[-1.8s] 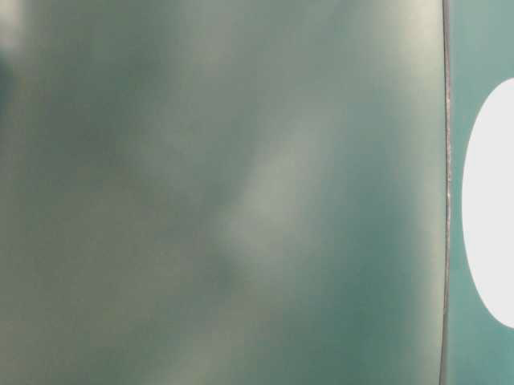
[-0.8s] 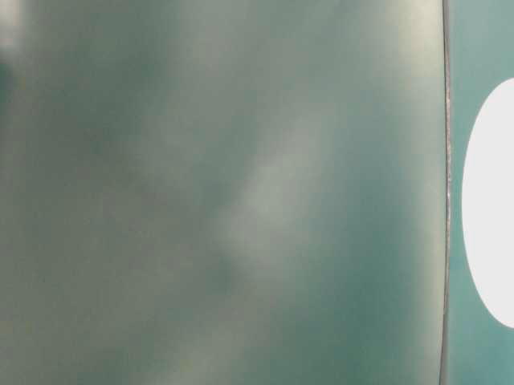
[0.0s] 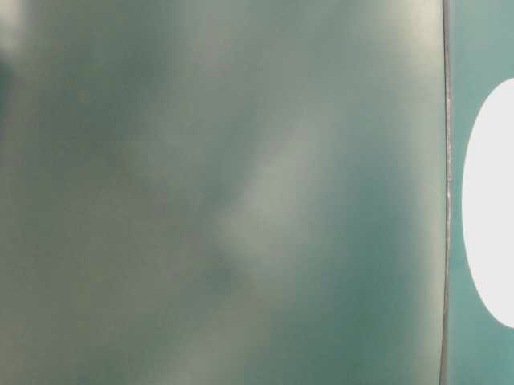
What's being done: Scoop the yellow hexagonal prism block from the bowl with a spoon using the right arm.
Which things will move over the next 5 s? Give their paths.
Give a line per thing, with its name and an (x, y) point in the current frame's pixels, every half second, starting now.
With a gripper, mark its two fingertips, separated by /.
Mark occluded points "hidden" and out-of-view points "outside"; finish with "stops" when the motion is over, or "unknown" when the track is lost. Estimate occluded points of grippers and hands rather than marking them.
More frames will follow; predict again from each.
red plastic spoon: hidden (469, 61) (412, 90) (403, 98) (430, 112) (452, 118) (473, 120) (493, 122) (503, 123) (506, 132) (505, 150)
robot's right gripper: outside outside (351, 51)/(350, 61) (341, 58)/(344, 70) (368, 73)/(373, 81) (403, 122)/(402, 123) (442, 111)/(434, 111) (467, 126)/(455, 124) (482, 132)/(469, 129) (487, 146)/(473, 141) (494, 160)/(479, 154)

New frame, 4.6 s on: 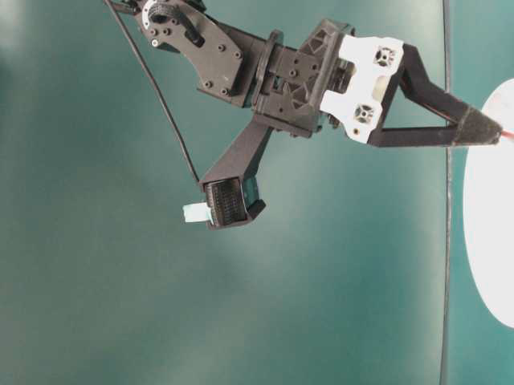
red plastic spoon: (506, 135) (505, 155) (503, 175) (501, 194) (499, 203) (499, 204) (497, 208) (495, 214) (485, 223) (478, 229) (460, 232)
yellow hexagonal block: hidden hidden hidden hidden hidden hidden hidden hidden (499, 288) (499, 288) (473, 288)
robot's right gripper: (485, 149)/(472, 144) (494, 166)/(479, 159) (482, 187)/(468, 178) (470, 204)/(457, 193) (465, 210)/(453, 199) (463, 211)/(451, 199) (462, 211)/(450, 199) (446, 213)/(437, 200) (420, 214)/(414, 202) (418, 214)/(412, 202) (398, 216)/(394, 205)

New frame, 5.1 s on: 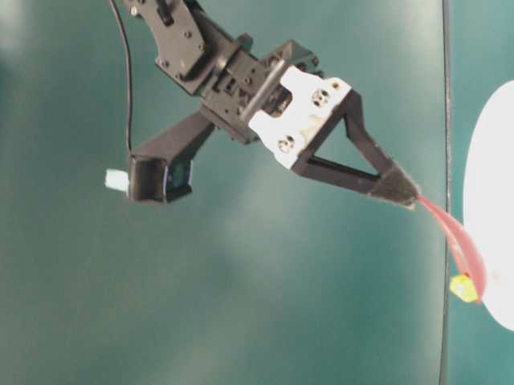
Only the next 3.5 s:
red plastic spoon: (454, 233) (391, 201) (300, 158) (293, 154) stops
yellow hexagonal block: (464, 288) (393, 252) (298, 199) (290, 195) stops
robot's right gripper: (393, 212)/(390, 200) (343, 170)/(344, 164) (256, 106)/(267, 110) (246, 99)/(259, 105) stops

